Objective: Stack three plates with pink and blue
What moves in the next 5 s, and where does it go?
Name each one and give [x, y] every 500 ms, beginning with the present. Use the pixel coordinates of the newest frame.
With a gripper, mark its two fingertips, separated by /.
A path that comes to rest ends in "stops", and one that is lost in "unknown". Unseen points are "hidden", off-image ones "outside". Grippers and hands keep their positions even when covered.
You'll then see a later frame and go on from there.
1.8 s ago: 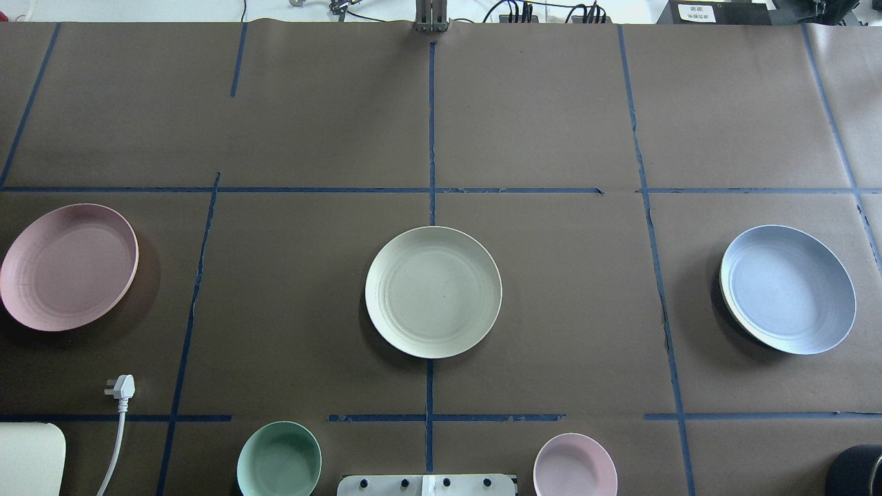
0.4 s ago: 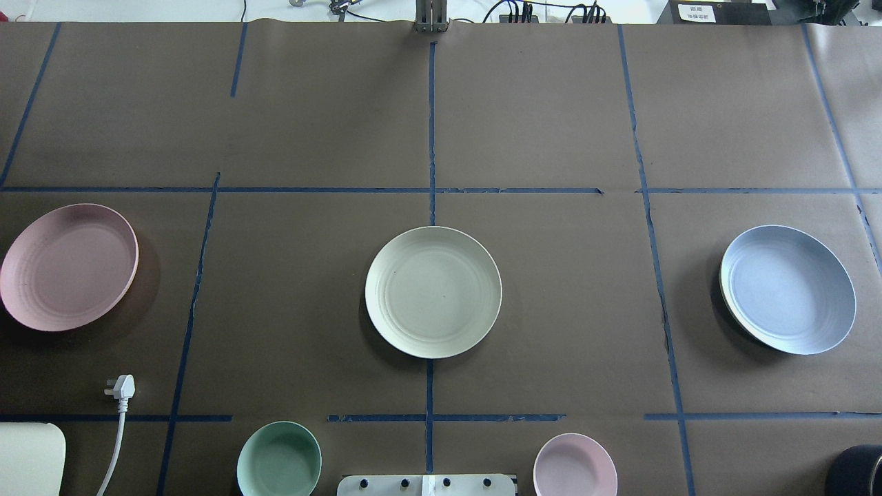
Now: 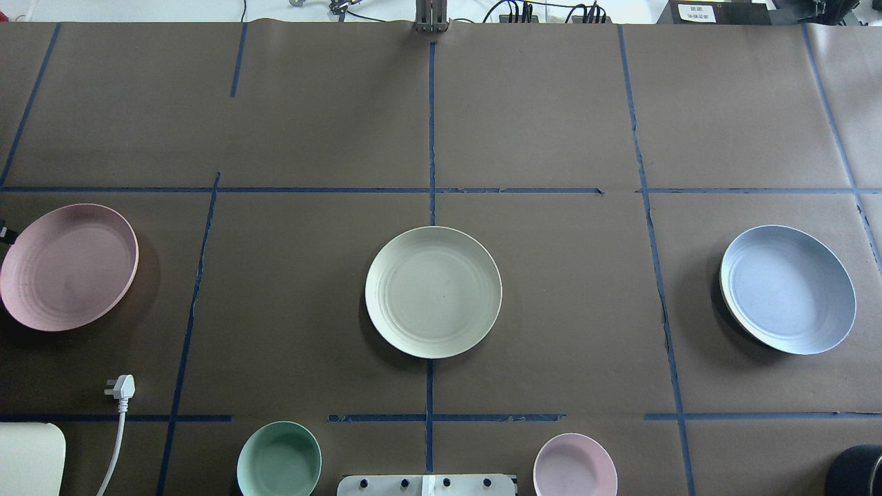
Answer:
pink plate: [69, 267] [69, 267] [76, 264] [132, 232] [262, 214] [391, 262] [408, 273] [422, 284] [434, 292] stops
robot's left gripper: outside/[18, 239] outside/[40, 259] [24, 262]/[30, 262] [70, 240]/[72, 239] [202, 222]/[204, 221] [322, 267]/[324, 267] [368, 299]/[371, 298] [340, 291]/[366, 287] [165, 214]/[218, 224] outside outside

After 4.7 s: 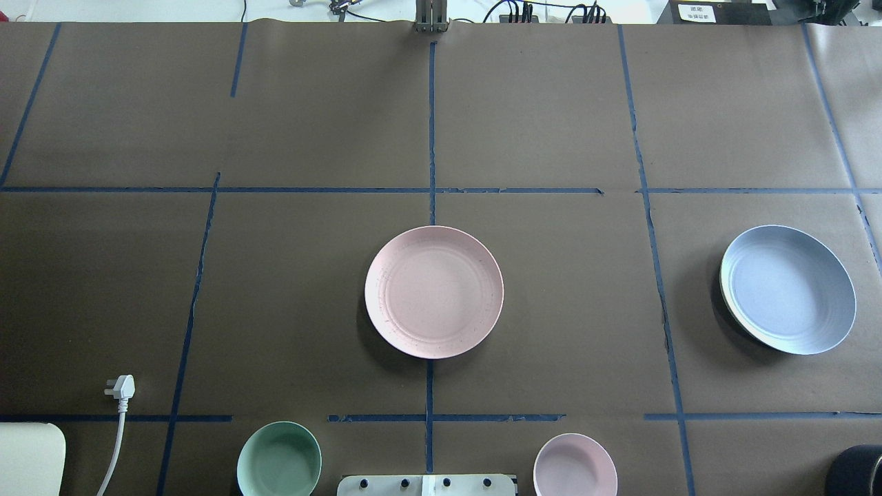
blue plate: [788, 289] [788, 289] [788, 289] [788, 289] [771, 282] [690, 231] [551, 218] [450, 264] [436, 287] stops
robot's right gripper: outside outside [832, 274]/[873, 278] [822, 284]/[849, 286] [823, 283]/[826, 284] [748, 240]/[750, 241] [606, 230]/[609, 231] [512, 278]/[515, 279] [483, 285]/[504, 293] [540, 217]/[590, 232] [724, 157]/[775, 156]

